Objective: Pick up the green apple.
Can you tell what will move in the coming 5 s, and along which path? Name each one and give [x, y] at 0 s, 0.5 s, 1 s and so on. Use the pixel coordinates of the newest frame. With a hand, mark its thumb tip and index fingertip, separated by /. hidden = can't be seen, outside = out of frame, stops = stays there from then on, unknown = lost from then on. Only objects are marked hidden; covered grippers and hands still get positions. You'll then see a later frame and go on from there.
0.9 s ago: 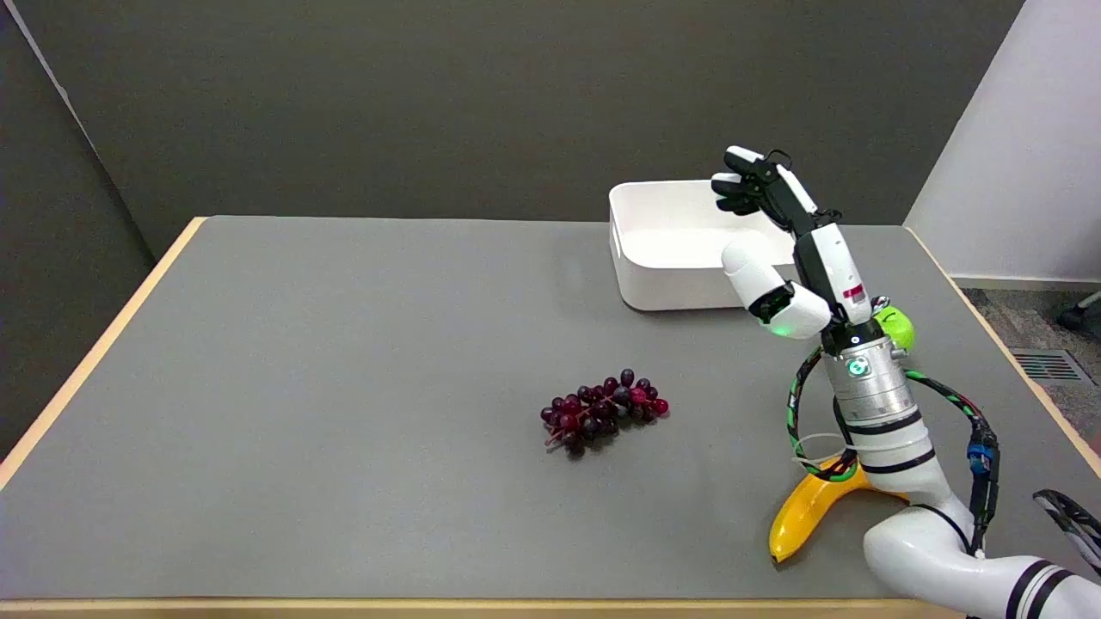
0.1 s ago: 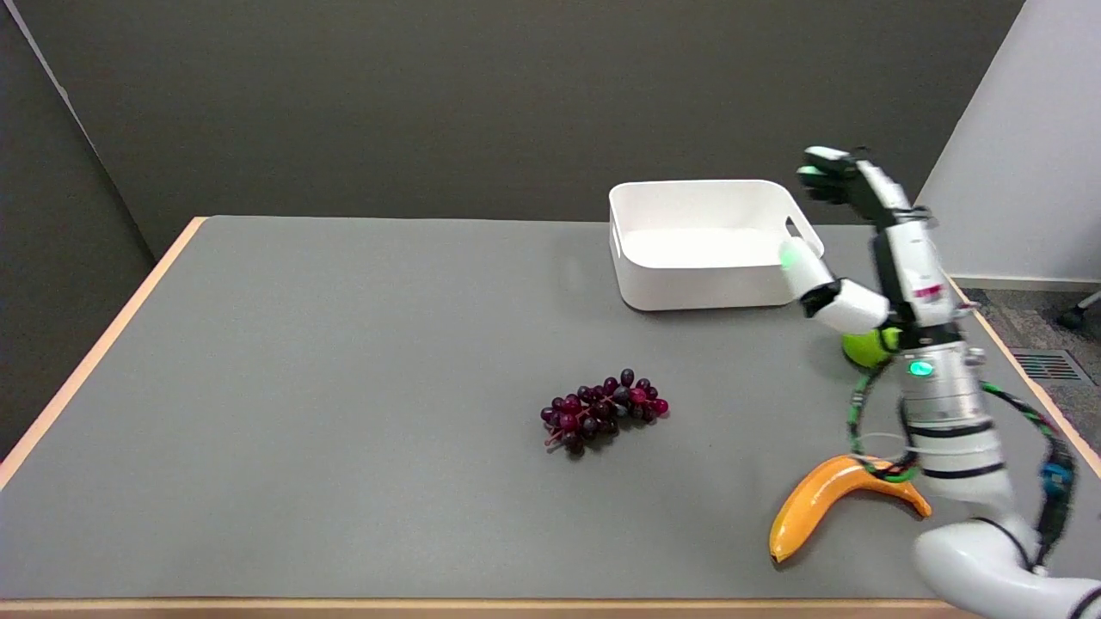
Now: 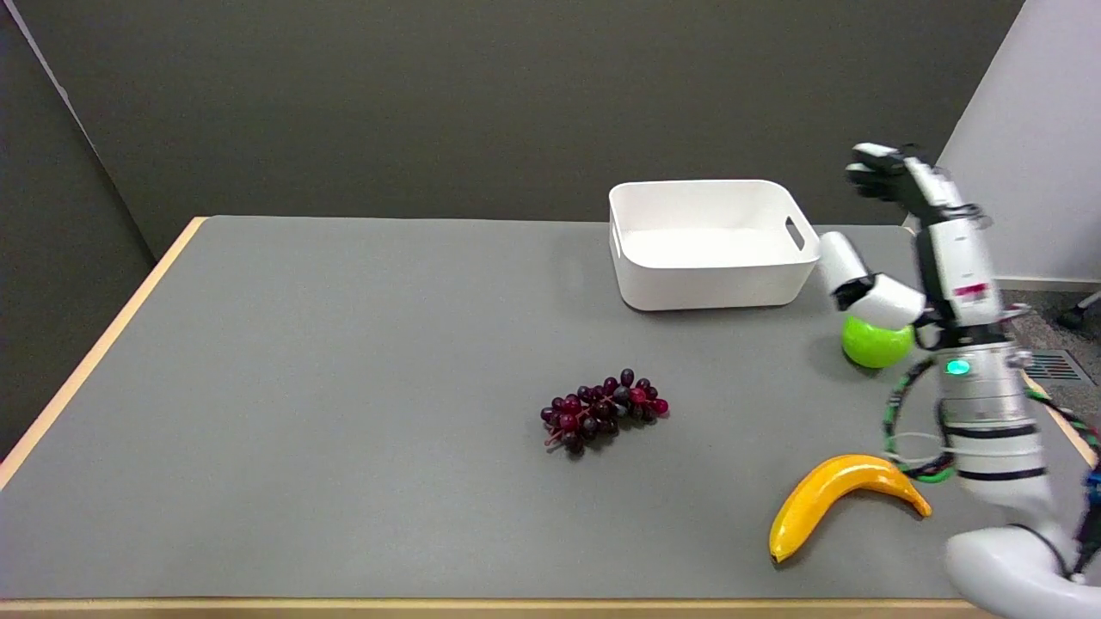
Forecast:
green apple: [877, 335] [877, 335] [877, 335] [877, 335] [877, 335] [877, 335] [877, 335] [877, 335] [872, 334] [864, 334] [846, 344]
five-fingered robot hand: [828, 239]/[855, 150] [936, 217]/[986, 141] [969, 236]/[1022, 165] [936, 260]/[997, 188] [904, 284]/[972, 211] [867, 301]/[931, 234] [840, 319]/[896, 256] [824, 337]/[874, 275] [817, 346]/[865, 282] [838, 352]/[853, 292] [803, 361]/[845, 308]

